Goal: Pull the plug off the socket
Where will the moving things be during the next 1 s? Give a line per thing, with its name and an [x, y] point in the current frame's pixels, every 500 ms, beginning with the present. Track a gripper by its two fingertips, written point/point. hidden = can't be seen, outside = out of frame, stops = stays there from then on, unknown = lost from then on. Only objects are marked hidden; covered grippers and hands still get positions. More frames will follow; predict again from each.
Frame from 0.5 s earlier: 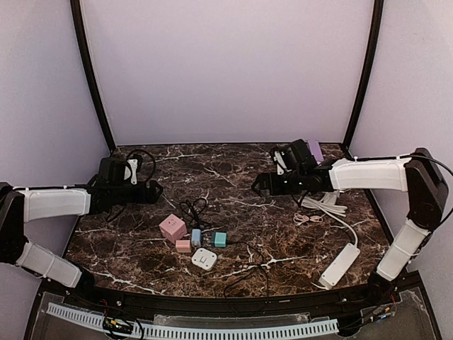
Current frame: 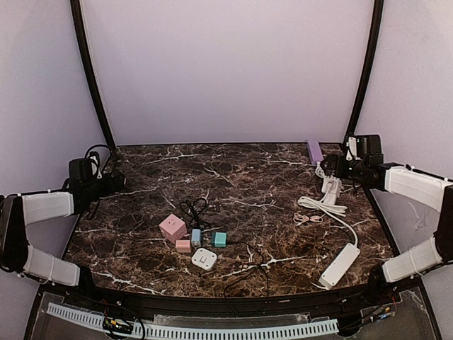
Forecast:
robot's left gripper: [102, 184]/[124, 176] [89, 192]/[112, 185] [88, 192]/[111, 186]
robot's right gripper: [322, 164]/[346, 169] [337, 183]/[362, 185] [340, 182]/[366, 184]

